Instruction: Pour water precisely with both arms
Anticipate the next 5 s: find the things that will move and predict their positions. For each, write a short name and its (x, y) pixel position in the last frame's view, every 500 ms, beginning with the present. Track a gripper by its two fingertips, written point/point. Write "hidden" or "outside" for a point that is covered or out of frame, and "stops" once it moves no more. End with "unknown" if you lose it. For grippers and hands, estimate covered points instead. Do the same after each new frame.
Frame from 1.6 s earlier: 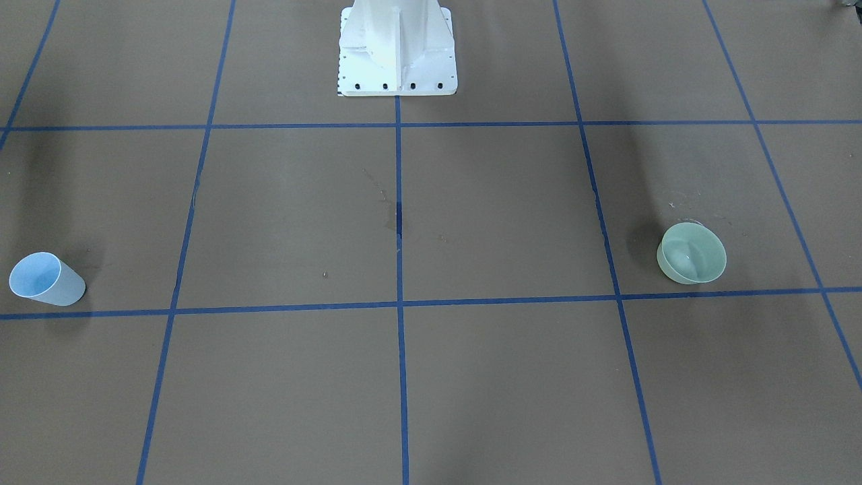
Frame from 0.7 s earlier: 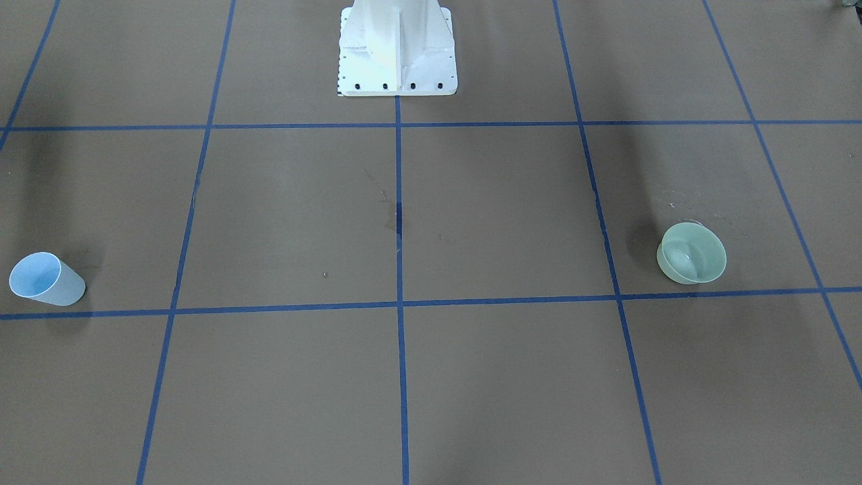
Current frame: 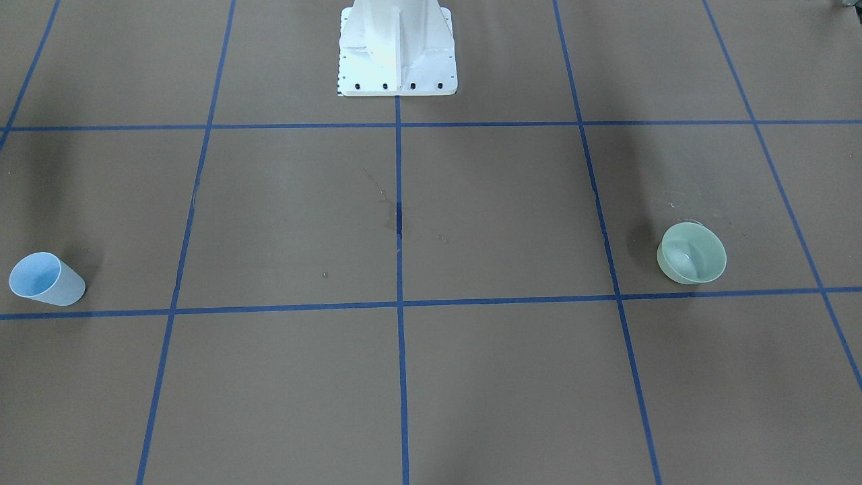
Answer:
pale green bowl: (691, 253) (691, 253) (691, 253) (691, 253) (691, 253) (690, 253) (677, 252) (601, 244) (524, 236) (449, 228) (403, 210)
robot's left gripper: outside outside (853, 237)/(800, 219) (788, 242)/(740, 232) (762, 248)/(717, 240) (741, 257)/(705, 250) (710, 259)/(706, 258) (667, 265)/(666, 265) (570, 259)/(569, 259) (481, 237)/(480, 237) (424, 212)/(423, 212)

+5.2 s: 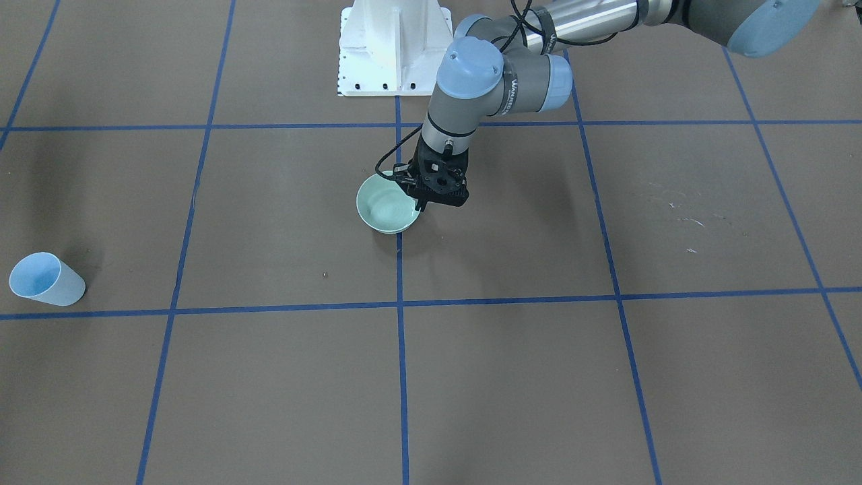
robot's left gripper: (420, 210)/(419, 209) (427, 212)/(415, 210) (472, 213)/(427, 204) (602, 176)/(548, 162) (811, 167)/(750, 144) outside outside outside stops
robot's right gripper: outside outside outside outside (6, 190)/outside (52, 207)/outside (95, 224)/(44, 208) (96, 241)/(51, 221) (106, 271)/(64, 250) (102, 279)/(60, 257) (88, 285)/(46, 262)

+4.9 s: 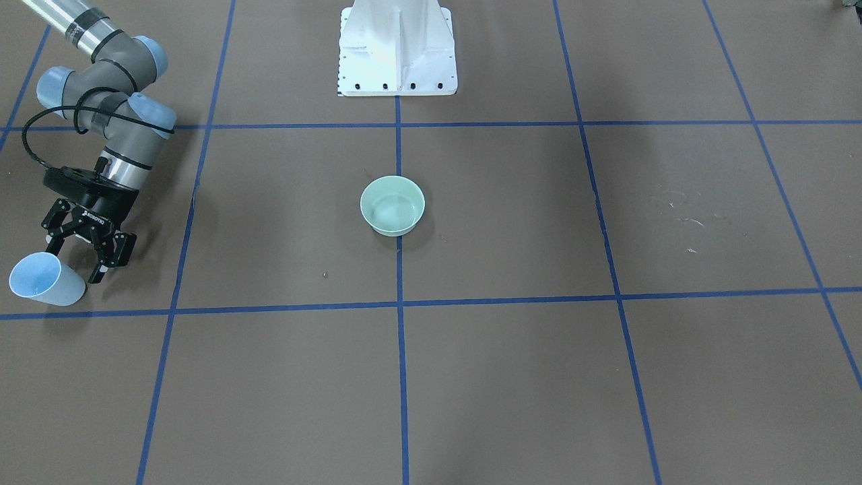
light blue cup: (47, 279) (42, 279) (35, 280) (23, 285) (12, 289) (15, 295) (71, 285) (136, 271) (199, 256) (247, 234) (295, 213)
robot's right gripper: (93, 283)/(51, 260) (66, 294)/(25, 268) (59, 306)/(19, 279) (44, 311)/(14, 290) (19, 318)/outside (31, 327)/outside (81, 325)/(38, 316) (162, 304)/(119, 306) (240, 268)/(200, 281) (305, 224)/(275, 247) (330, 204)/(307, 229)

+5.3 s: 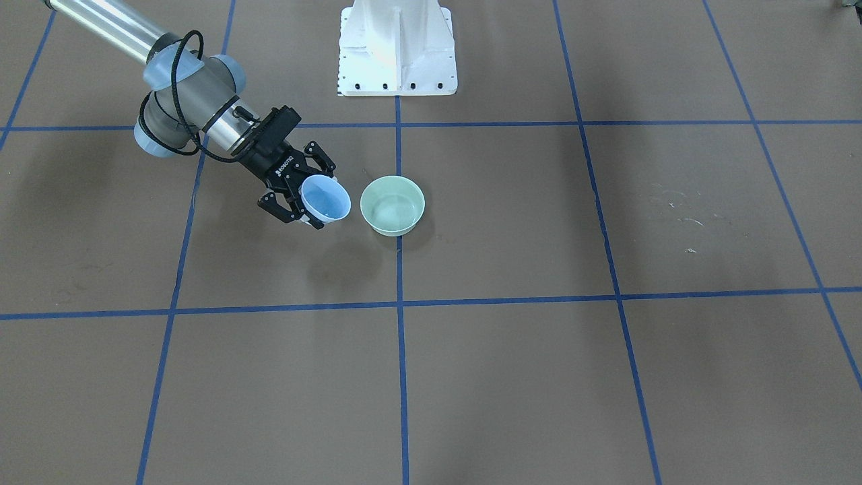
light blue cup: (323, 199) (334, 195) (344, 191) (345, 186) (350, 185) (353, 186) stops
robot's right gripper: (343, 200)/(323, 227) (356, 190)/(339, 217) (359, 191)/(344, 217) (358, 185)/(343, 211) (363, 184)/(350, 209) stops

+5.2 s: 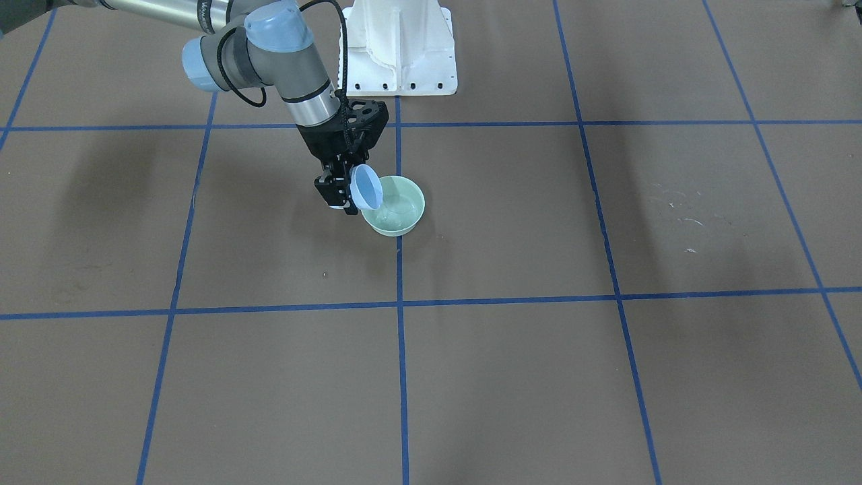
light blue cup: (358, 189) (366, 185) (374, 181) (375, 181) (356, 194) (332, 209) (264, 232) (193, 248) (122, 261) (87, 270) (78, 276)
robot's right gripper: (367, 188)/(355, 212) (378, 180)/(367, 205) (396, 171)/(379, 197) (396, 182)/(370, 207) (386, 199)/(351, 221) (339, 234)/(297, 247) (281, 260)/(235, 263) (207, 276)/(162, 272) (127, 286)/(85, 276) (104, 299)/(66, 286) (95, 304)/(58, 290)

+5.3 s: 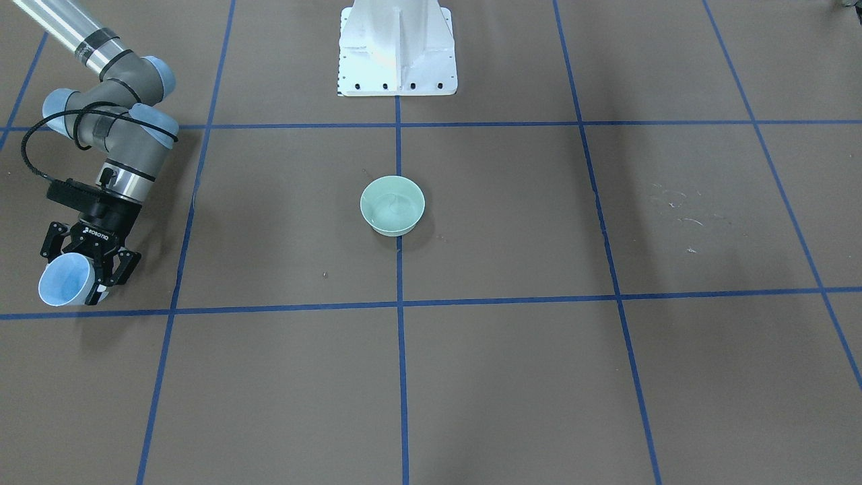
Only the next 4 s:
robot's right gripper: (89, 306)/(52, 291) (91, 305)/(44, 285) (87, 304)/(38, 284) (74, 300)/(23, 279) (89, 291)/(34, 272) (145, 281)/(85, 270) (143, 294)/(76, 292) (37, 296)/outside outside

